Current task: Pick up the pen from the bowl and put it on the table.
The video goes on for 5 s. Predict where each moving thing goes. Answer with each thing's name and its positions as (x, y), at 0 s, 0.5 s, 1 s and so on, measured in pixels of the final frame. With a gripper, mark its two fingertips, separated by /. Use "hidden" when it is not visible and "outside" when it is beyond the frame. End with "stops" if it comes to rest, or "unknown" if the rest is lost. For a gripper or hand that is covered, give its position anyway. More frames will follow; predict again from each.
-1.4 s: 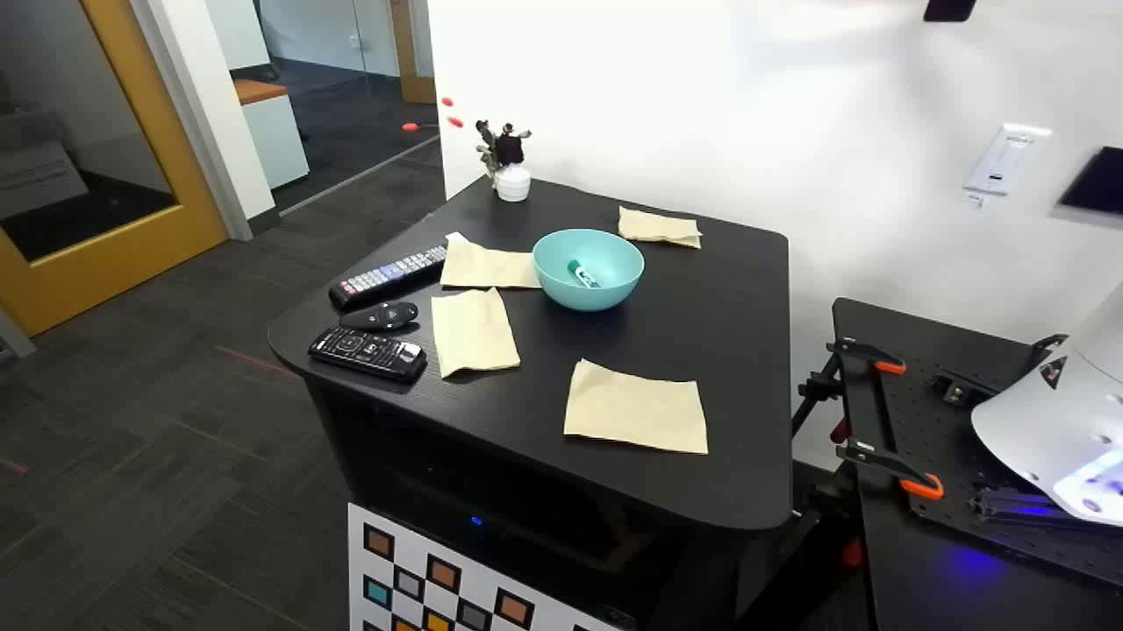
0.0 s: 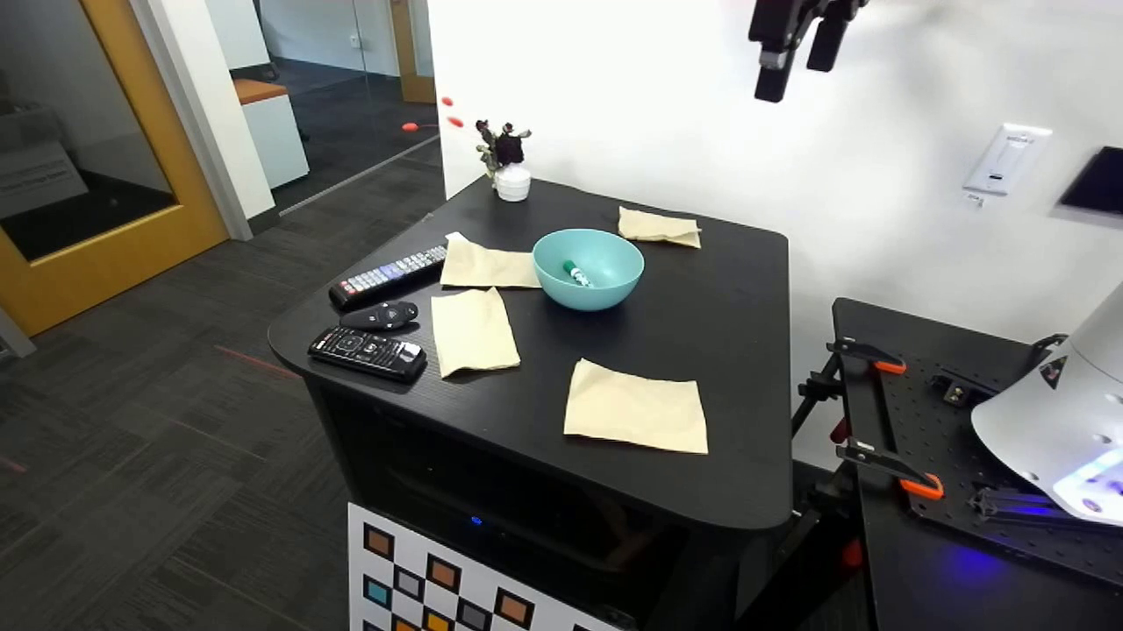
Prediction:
green and white pen: (583, 275) (583, 275) (583, 275) (583, 275) (583, 275) (583, 275) (583, 275) (583, 275) (583, 275) (585, 277) (592, 247)
gripper: (813, 70)/(768, 97) (721, 121)/(668, 138) (704, 146)/(650, 162) (698, 159)/(645, 176) (658, 200)/(608, 212) (630, 224)/(582, 236) (616, 246)/(569, 259) (614, 264)/(567, 278) (611, 276)/(578, 286) (599, 284)/(590, 287) (587, 252)/(577, 254)

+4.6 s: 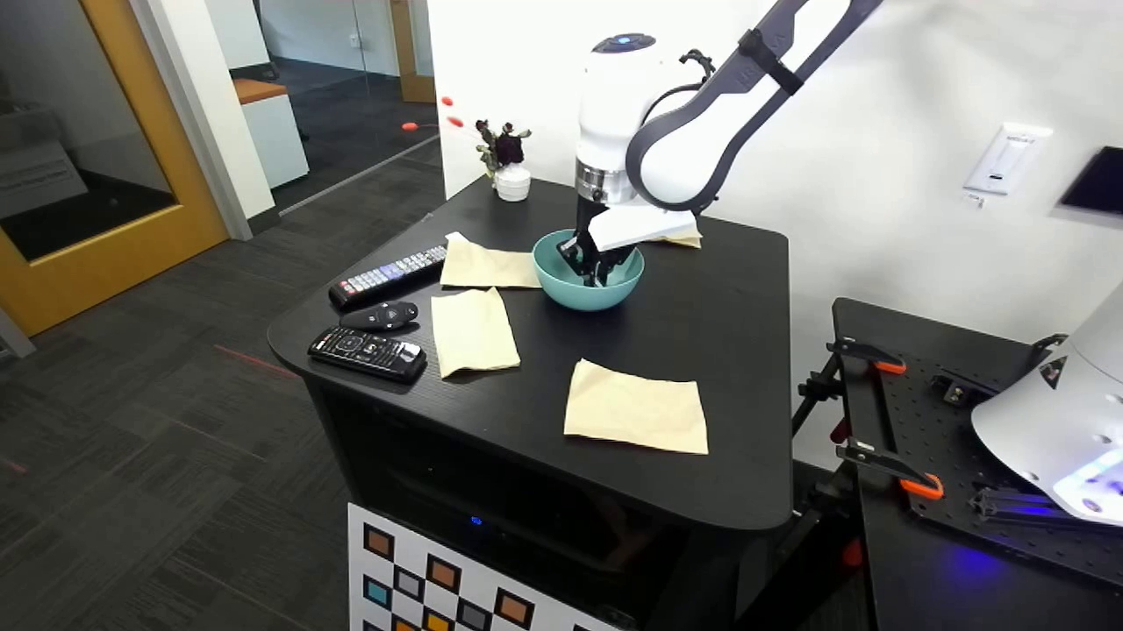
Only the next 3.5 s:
green and white pen: (586, 277) (594, 235) (606, 182) (636, 183) (666, 184) (653, 203) (640, 221) (633, 226)
gripper: (599, 284)/(589, 287) (585, 237)/(574, 239) (613, 182)/(602, 183) (671, 174)/(661, 177) (687, 183)/(678, 188) (657, 205)/(650, 209) (643, 224)/(637, 228) (638, 225)/(627, 232)

